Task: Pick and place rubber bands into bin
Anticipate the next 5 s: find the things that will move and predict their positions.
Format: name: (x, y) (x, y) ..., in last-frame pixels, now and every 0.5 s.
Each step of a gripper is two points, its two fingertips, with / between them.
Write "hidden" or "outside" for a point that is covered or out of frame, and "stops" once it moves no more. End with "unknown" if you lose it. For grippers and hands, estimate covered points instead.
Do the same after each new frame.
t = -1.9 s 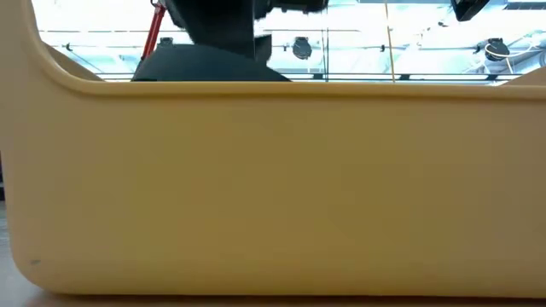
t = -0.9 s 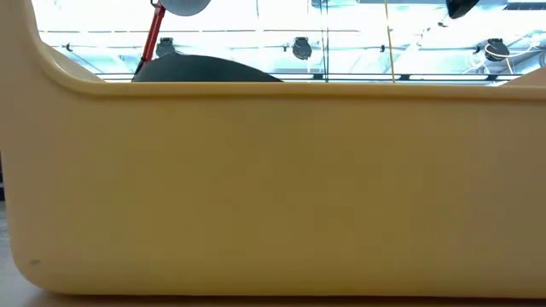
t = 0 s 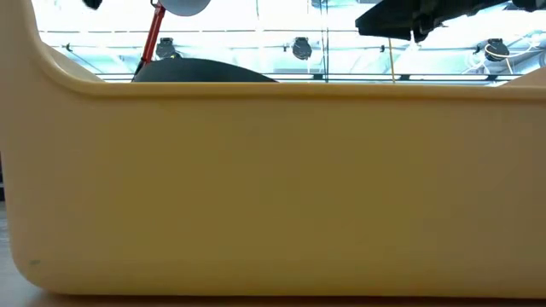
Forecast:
left gripper: outside (126, 36)/(124, 26) (126, 65)/(125, 56) (127, 86)/(127, 78) stops
right gripper: (359, 32)/(356, 22) (354, 61)/(348, 53) (352, 93)/(346, 85) (354, 119)/(339, 111) (365, 154)/(333, 149) (368, 174)/(334, 169) (365, 193)/(336, 188) (357, 203)/(343, 200) (352, 203)/(346, 201) (349, 180)/(345, 178) (345, 98)/(341, 96)

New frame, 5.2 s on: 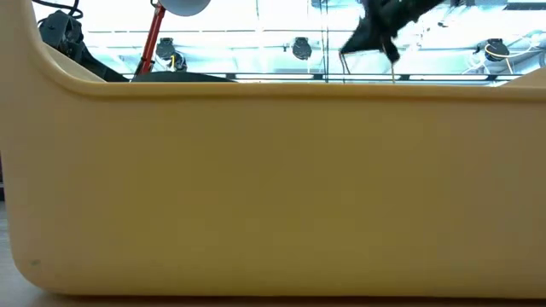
red rubber band: (346, 72) hidden hidden hidden (287, 43) (245, 56) hidden hidden hidden hidden hidden
right gripper: (342, 53)/(340, 50) outside outside outside (270, 0)/(267, 0) (266, 24)/(264, 10) outside outside outside (345, 52)/(343, 43) (381, 73)/(380, 63)

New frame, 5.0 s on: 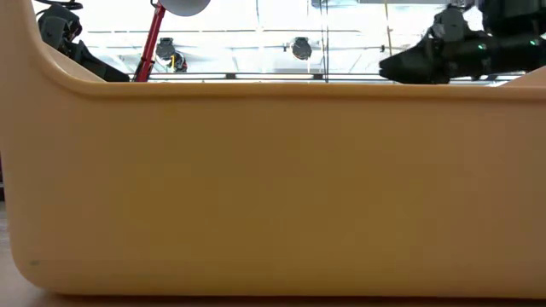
left gripper: (129, 84)/(129, 77) (129, 84)/(129, 77) (129, 87)/(129, 80) (129, 91)/(130, 83) (130, 95)/(131, 87) stops
right gripper: (381, 73)/(380, 63) (395, 72)/(396, 61) (400, 71)/(401, 61) (405, 71)/(407, 61) (409, 78)/(409, 67) (410, 87)/(411, 79) (409, 93)/(410, 86) stops

